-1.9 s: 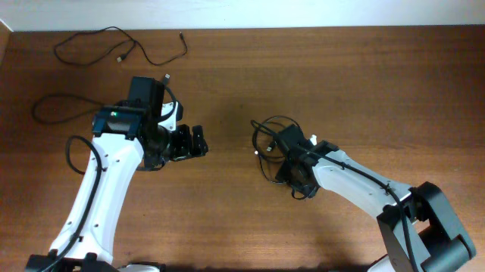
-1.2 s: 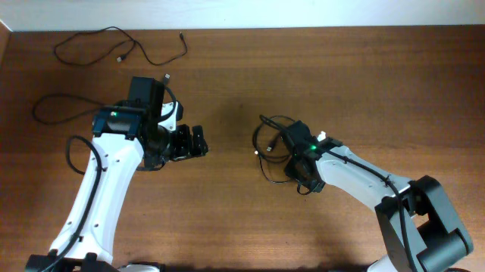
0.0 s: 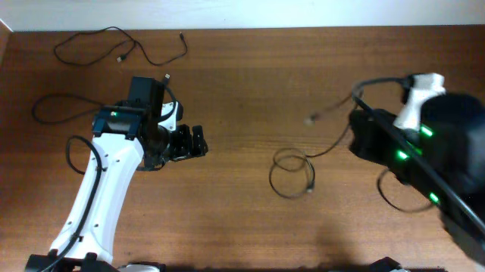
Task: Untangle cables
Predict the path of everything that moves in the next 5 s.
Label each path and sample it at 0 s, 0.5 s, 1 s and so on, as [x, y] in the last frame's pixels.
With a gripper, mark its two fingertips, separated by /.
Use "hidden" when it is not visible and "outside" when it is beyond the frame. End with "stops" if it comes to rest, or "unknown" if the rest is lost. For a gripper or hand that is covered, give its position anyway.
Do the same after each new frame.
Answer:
thin black USB cable: [314, 153] [341, 168] [339, 165] [346, 149] [350, 133] [350, 124] [346, 122] [343, 120] [342, 117] [341, 113] [285, 119]
robot's left gripper: [171, 157]/[207, 149] [171, 157]/[207, 149] [205, 153]/[234, 141] [272, 171]/[297, 152] [318, 179]/[332, 156] [322, 175]/[332, 154] [327, 167]/[336, 144] [327, 158]/[331, 148] [334, 154]/[339, 139] [320, 153]/[320, 153] [267, 131]/[267, 131]
robot's right gripper: [354, 114]/[355, 114] [376, 123]/[376, 123] [377, 112]/[378, 112] [391, 79]/[391, 79] [401, 56]/[401, 56] [401, 54]/[401, 54] [388, 55]/[388, 55] [383, 61]/[383, 61] [380, 58]/[380, 58] [375, 69]/[376, 71] [406, 112]/[431, 145]

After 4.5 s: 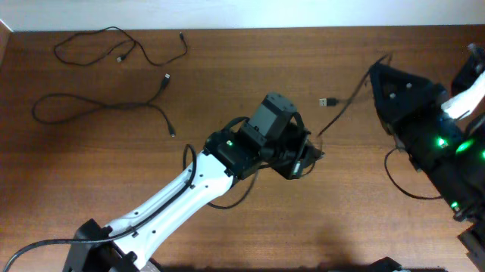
thin black USB cable: [341, 113] [285, 119] [229, 125] [189, 131] [215, 138] [182, 151] [152, 150] [121, 151] [100, 149] [88, 146] [81, 144]
robot's left gripper: [320, 153]/[320, 153] [267, 131]/[267, 131] [249, 74]/[249, 74] [191, 60]/[191, 60] [208, 73]/[208, 73] [170, 84]/[170, 84] [112, 84]/[112, 84] [53, 102]/[53, 102] [9, 137]/[9, 136] outside/[7, 144] [58, 120]/[69, 102]
robot's right gripper: [375, 69]/[376, 71] [406, 112]/[431, 145] [368, 123]/[408, 154] [353, 126]/[393, 153] [350, 128]/[390, 156] stops

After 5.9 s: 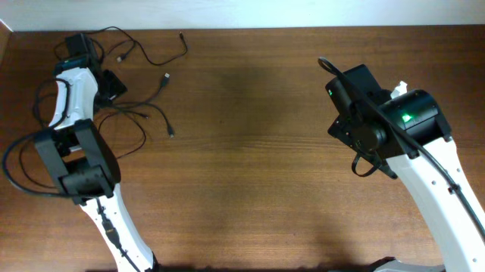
thin black USB cable: [80, 145] [80, 145] [72, 153] [56, 167] [61, 174] [61, 176] stops
robot's left gripper: [98, 106]/[117, 92] [110, 107]/[112, 106] [99, 124]/[99, 124] [68, 151]/[72, 146] [65, 139]/[82, 119] [81, 131]/[81, 131] [89, 153]/[89, 153] [95, 168]/[95, 168] [99, 160]/[99, 160] [61, 122]/[71, 111] [74, 142]/[74, 142]

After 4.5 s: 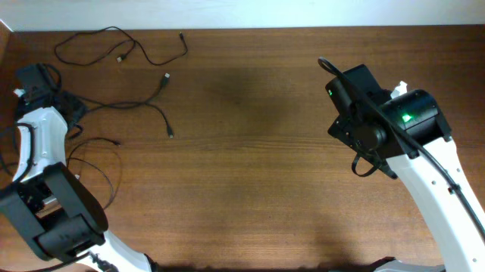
thin black USB cable: [59, 178] [59, 178] [61, 189] stops
robot's left gripper: [61, 122]/[71, 111] [74, 142]/[74, 142] [93, 162]/[93, 162] [101, 168]/[101, 168] [109, 135]/[125, 117] [168, 122]/[204, 120] [172, 123]/[210, 124] stops
robot's right gripper: [349, 129]/[389, 156] [349, 129]/[389, 156] [349, 129]/[389, 156] [349, 129]/[389, 156] [349, 129]/[389, 156] [349, 128]/[388, 155] [347, 137]/[390, 162] [347, 138]/[391, 161] [349, 134]/[394, 157] [346, 137]/[388, 157] [362, 151]/[392, 174]

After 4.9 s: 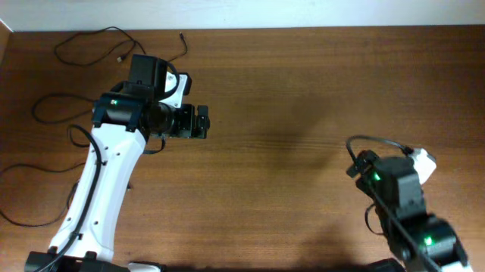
robot's right gripper: [362, 154]/[393, 178] [364, 158]/[390, 177] [375, 162]/[398, 181] [374, 160]/[395, 177] [383, 154]/[404, 170] [378, 155]/[397, 171] [356, 159]/[386, 167] [350, 163]/[388, 164] stops

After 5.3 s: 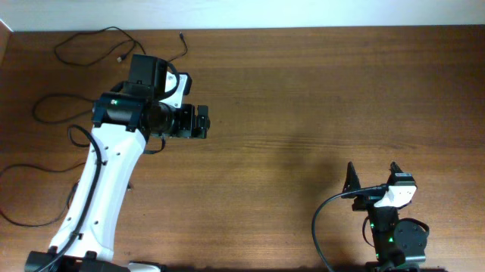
robot's left gripper: [172, 123]/[209, 124] [172, 123]/[209, 124] [172, 123]/[209, 124] [162, 121]/[201, 124] [153, 121]/[193, 123] [152, 126]/[192, 128] [141, 137]/[185, 139] [130, 169]/[177, 172] [137, 181]/[181, 185] [141, 183]/[184, 188] [152, 172]/[193, 183]

